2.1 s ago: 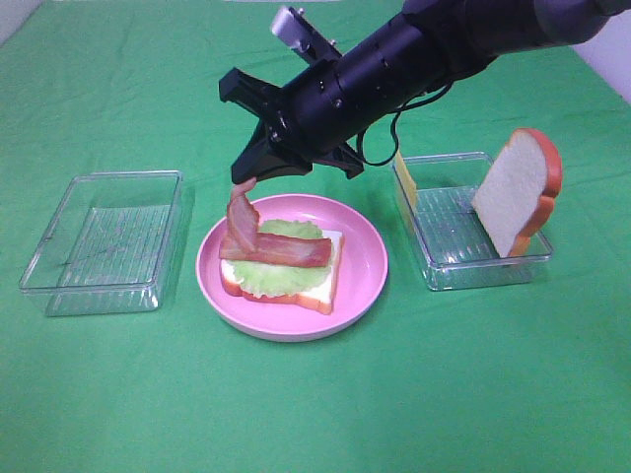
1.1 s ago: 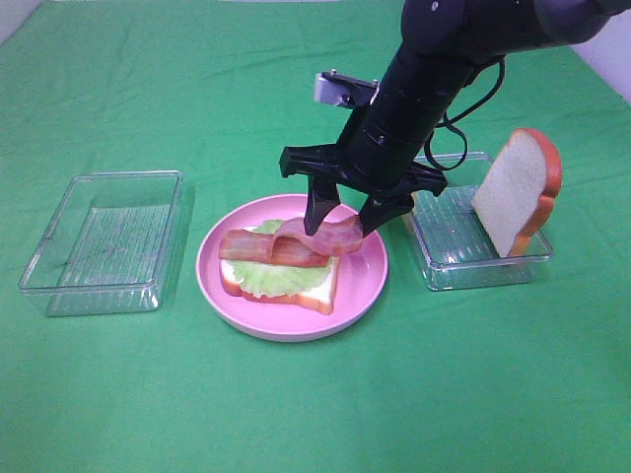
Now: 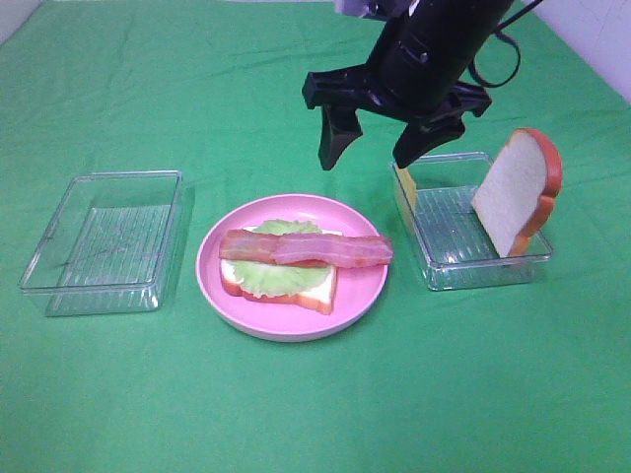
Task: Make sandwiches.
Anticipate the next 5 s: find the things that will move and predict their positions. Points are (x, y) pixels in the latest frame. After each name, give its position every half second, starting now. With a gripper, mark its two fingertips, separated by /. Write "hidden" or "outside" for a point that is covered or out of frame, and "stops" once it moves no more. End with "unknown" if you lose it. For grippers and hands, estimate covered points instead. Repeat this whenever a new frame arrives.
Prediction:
yellow cheese slice: (405, 186) (405, 186) (405, 186) (405, 186) (405, 186) (405, 186) (407, 187) (408, 174) (409, 143) (312, 154) (252, 229)
black robot gripper: (326, 169)/(400, 167) (380, 130)/(439, 128) (383, 158)/(434, 153) (382, 188)/(427, 181) (385, 184)/(423, 178) (387, 183)/(422, 177) (398, 186)/(427, 182) (404, 176)/(420, 172) (409, 142)/(419, 136) (317, 148)/(324, 142) (255, 221)/(263, 217)

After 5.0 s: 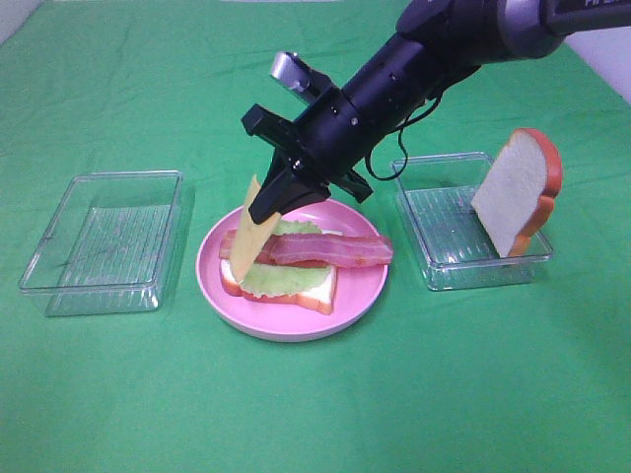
yellow cheese slice: (252, 229) (272, 242) (286, 263) stops
white bread slice: (517, 192) (517, 192) (517, 192) (517, 192) (517, 192) (514, 192) (506, 158) (416, 138) (301, 159) (276, 214) (282, 240)
black robot gripper: (255, 221)/(263, 217) (282, 230)/(295, 227) (304, 188)/(352, 192) (437, 103)/(506, 100) (488, 147)/(559, 147) (515, 181)/(553, 174) (514, 146)/(547, 138) (433, 125)/(460, 131) (321, 150)/(346, 165) (293, 205)/(317, 217) (280, 217)/(330, 253)

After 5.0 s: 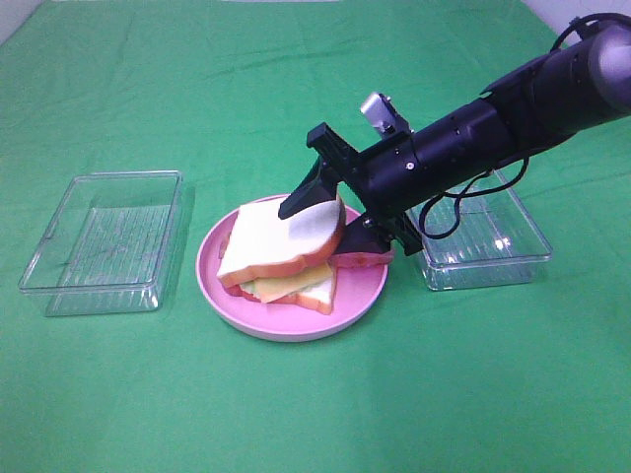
black robot gripper: (280, 217)/(330, 253) (311, 237)/(364, 265) (414, 215)/(483, 217) outside outside outside outside outside outside outside outside

